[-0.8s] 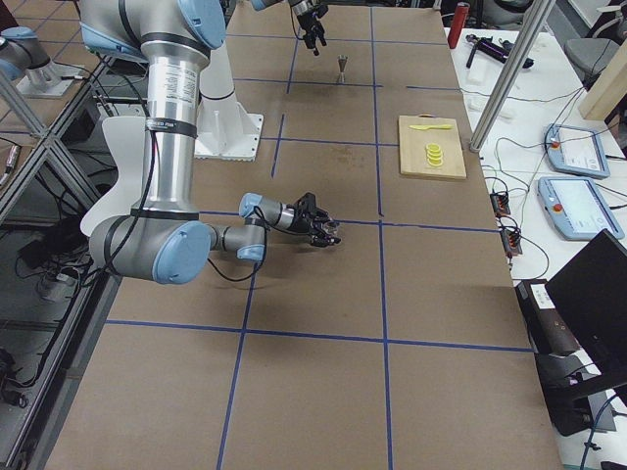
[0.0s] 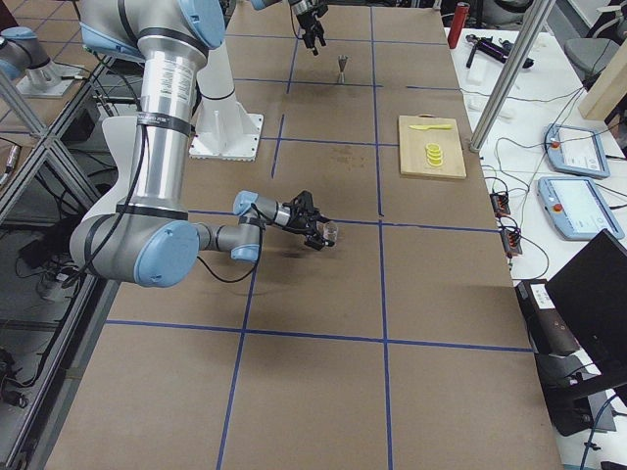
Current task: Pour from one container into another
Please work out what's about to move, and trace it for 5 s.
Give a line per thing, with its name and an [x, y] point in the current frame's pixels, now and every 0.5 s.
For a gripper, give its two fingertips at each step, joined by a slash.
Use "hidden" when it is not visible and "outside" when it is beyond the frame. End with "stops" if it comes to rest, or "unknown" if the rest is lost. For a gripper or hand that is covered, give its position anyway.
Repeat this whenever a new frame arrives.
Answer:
robot's left gripper: [321, 51]/[314, 59] [320, 51]/[313, 59] [315, 54]/[307, 61] [305, 54]/[297, 60] [295, 45]/[287, 50] [318, 23]/[309, 31] outside/[352, 8] outside/[366, 1] outside/[361, 4] outside/[356, 4] outside/[353, 4]
robot's right gripper: [330, 224]/[333, 245] [313, 221]/[318, 243] [287, 201]/[292, 222] [268, 174]/[268, 197] [277, 176]/[279, 199] [297, 196]/[303, 219] [328, 214]/[336, 242] [345, 241]/[350, 272] [353, 264]/[359, 296] [365, 276]/[366, 308] [365, 278]/[365, 311]

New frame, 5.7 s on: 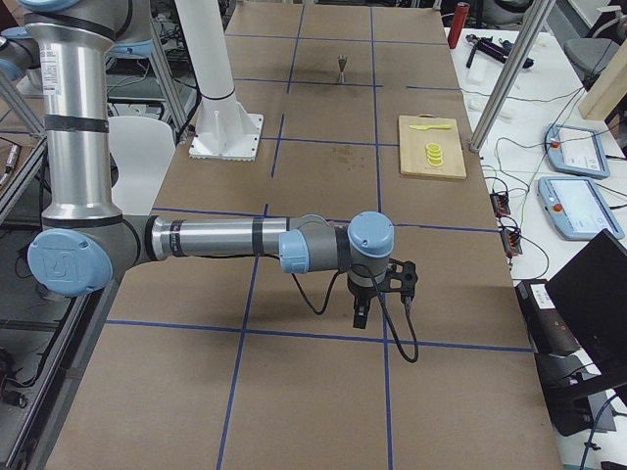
robot's right gripper: [364, 289]/[360, 322] [366, 303]/[363, 338] [369, 303]/[367, 337] [370, 303]/[368, 338] [370, 303]/[368, 338] [369, 304]/[367, 338] [369, 305]/[366, 339] [372, 304]/[367, 338] [379, 300]/[375, 334] [375, 299]/[375, 334] [368, 303]/[370, 338]

